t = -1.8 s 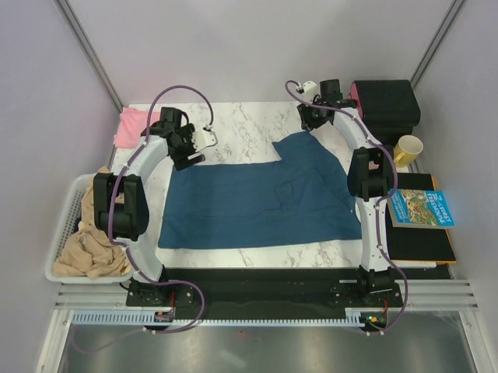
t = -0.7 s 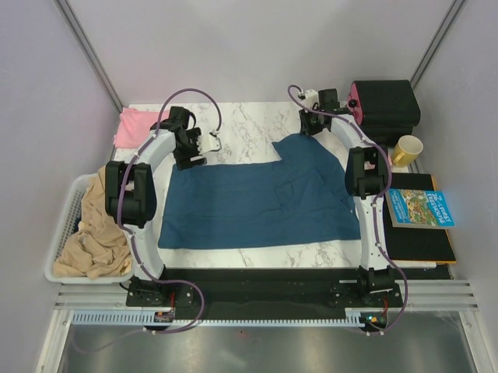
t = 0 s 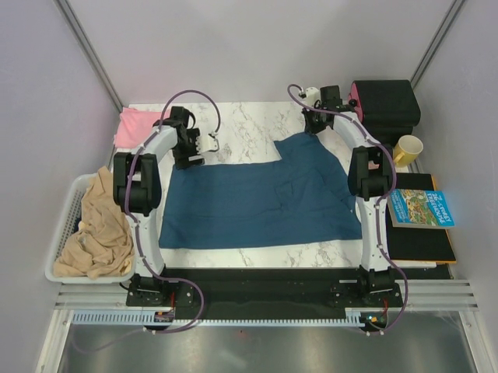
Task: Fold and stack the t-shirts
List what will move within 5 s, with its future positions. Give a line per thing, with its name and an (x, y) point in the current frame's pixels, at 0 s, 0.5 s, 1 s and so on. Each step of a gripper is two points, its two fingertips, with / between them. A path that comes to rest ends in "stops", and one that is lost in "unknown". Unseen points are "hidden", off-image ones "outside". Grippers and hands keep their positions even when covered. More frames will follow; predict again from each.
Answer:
blue t-shirt: (265, 200) (265, 200) (265, 200) (264, 196) (261, 195) (259, 200) (258, 205) (257, 209) stops
robot's left gripper: (182, 148)/(185, 168) (175, 147)/(179, 166) (177, 156)/(179, 174) (178, 165)/(178, 165) (177, 162)/(177, 162) (172, 169)/(172, 169) (171, 172)/(171, 172) (169, 179)/(169, 179) (169, 180)/(169, 180) (169, 189)/(169, 189) (168, 187)/(168, 187)
robot's right gripper: (306, 131)/(306, 131) (305, 129)/(305, 129) (302, 127)/(302, 127) (305, 125)/(305, 125) (304, 130)/(304, 130) (311, 148)/(311, 148) (319, 190)/(319, 190) (321, 185)/(321, 185) (316, 214)/(316, 214) (317, 207)/(317, 207) (318, 209)/(318, 209)

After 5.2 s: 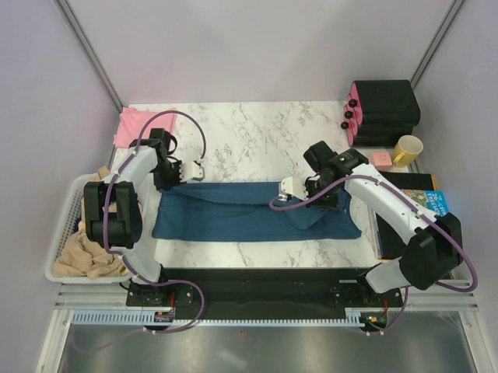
robot's left gripper: (168, 189)/(168, 189) (168, 197)/(168, 197) (166, 198)/(166, 213) (165, 182)/(165, 199) (166, 180)/(168, 198) (166, 185)/(168, 204) (166, 185)/(169, 204) (166, 185)/(169, 204) (167, 185)/(170, 204) (168, 187)/(171, 207) (168, 185)/(174, 206)
robot's right gripper: (320, 209)/(320, 209) (321, 216)/(321, 216) (326, 223)/(324, 214) (321, 215)/(319, 205) (282, 219)/(282, 213) (287, 230)/(287, 225) (288, 224)/(288, 224) (286, 222)/(286, 222) (285, 222)/(284, 215) (274, 227)/(273, 219) (278, 239)/(276, 231)

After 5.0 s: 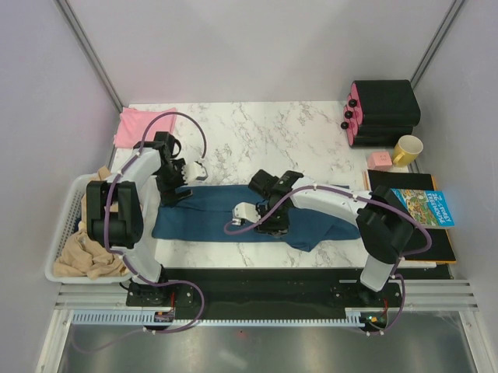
robot's right gripper: (276, 237)/(275, 230) (287, 242)/(286, 235) (290, 231)/(289, 230) (303, 229)/(303, 229) (317, 223)/(315, 214) (316, 204)/(315, 195) (311, 186)/(312, 178) (301, 226)/(301, 220) (296, 225)/(297, 220) (296, 223)/(297, 219) (298, 218)/(298, 218)

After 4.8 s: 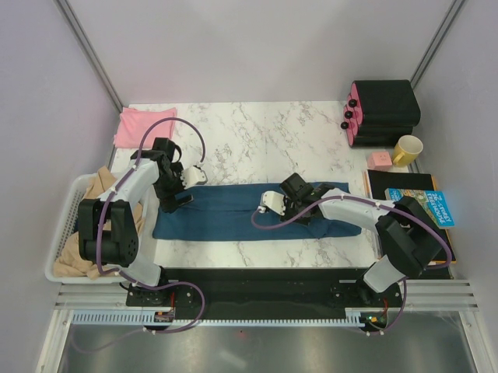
robot's right gripper: (297, 219)/(297, 219) (297, 216)/(297, 216) (297, 217)/(297, 211) (302, 222)/(302, 217) (301, 224)/(301, 218) (301, 218)/(301, 217) (300, 215)/(300, 215) (300, 214)/(300, 212) (308, 216)/(307, 210) (312, 220)/(311, 216) (310, 216)/(310, 213)

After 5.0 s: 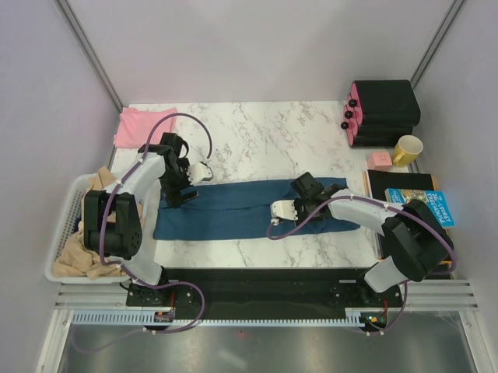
robot's right gripper: (310, 216)/(310, 213) (309, 211)/(309, 211) (304, 197)/(304, 197) (300, 211)/(300, 205) (291, 213)/(292, 207) (292, 211)/(293, 205) (292, 208)/(292, 205) (289, 210)/(289, 206) (291, 205)/(291, 205) (290, 206)/(290, 206) (284, 212)/(284, 212)

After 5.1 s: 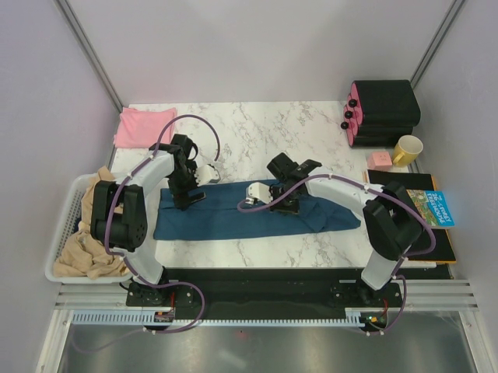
robot's right gripper: (283, 215)/(283, 215) (291, 213)/(291, 210) (292, 207)/(292, 207) (286, 207)/(286, 207) (279, 216)/(279, 216) (271, 223)/(270, 219) (278, 214)/(277, 206) (294, 232)/(291, 222) (298, 234)/(295, 224) (295, 227)/(293, 218) (283, 220)/(283, 220)

